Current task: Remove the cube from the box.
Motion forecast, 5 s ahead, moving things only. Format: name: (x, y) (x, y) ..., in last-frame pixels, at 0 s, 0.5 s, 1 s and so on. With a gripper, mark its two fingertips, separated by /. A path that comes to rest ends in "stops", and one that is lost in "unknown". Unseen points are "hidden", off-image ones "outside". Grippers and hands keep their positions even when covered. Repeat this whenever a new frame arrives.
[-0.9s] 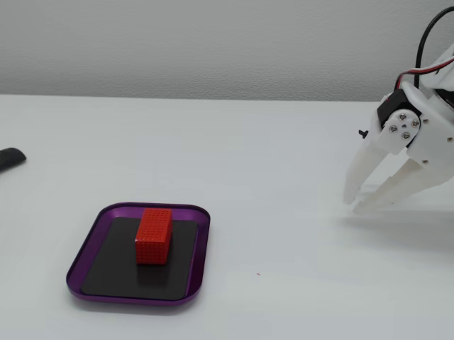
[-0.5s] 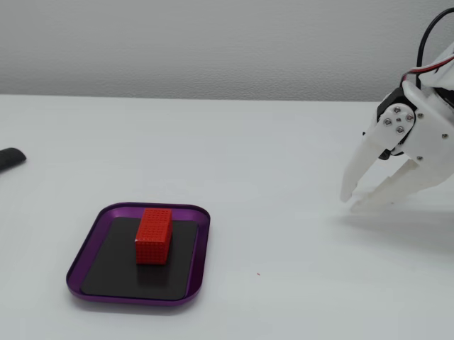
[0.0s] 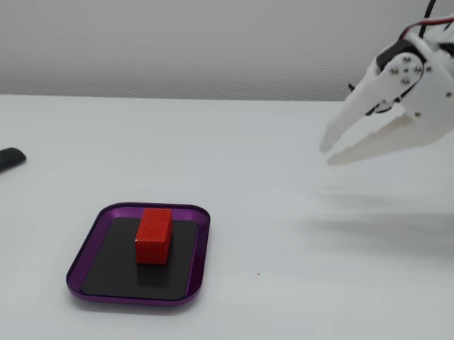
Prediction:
red block: (154, 237) (154, 237) (154, 237) (154, 237) (159, 237) (162, 214) (192, 132) (272, 142) (326, 222) (324, 239) (315, 237)
white robot gripper: (323, 151)/(329, 162) (243, 154)/(284, 165) (191, 186)/(245, 195) (139, 219)/(206, 226) (135, 234)/(186, 238) (144, 212)/(181, 216) (174, 130)/(214, 138) (254, 140)/(294, 145) (307, 221)/(345, 224) (302, 237)/(344, 239) (240, 147)/(323, 176)

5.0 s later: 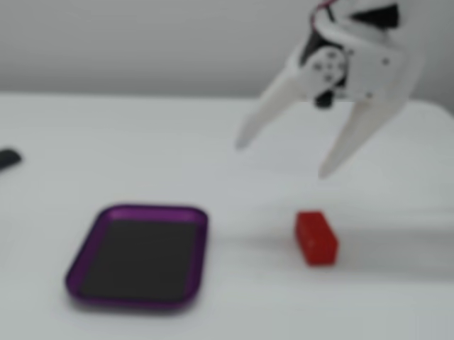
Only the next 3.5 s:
white robot gripper: (240, 147)/(323, 176) (274, 152)/(344, 195) (308, 166)/(357, 209) (339, 194)/(359, 213) (351, 206)/(359, 216) stops

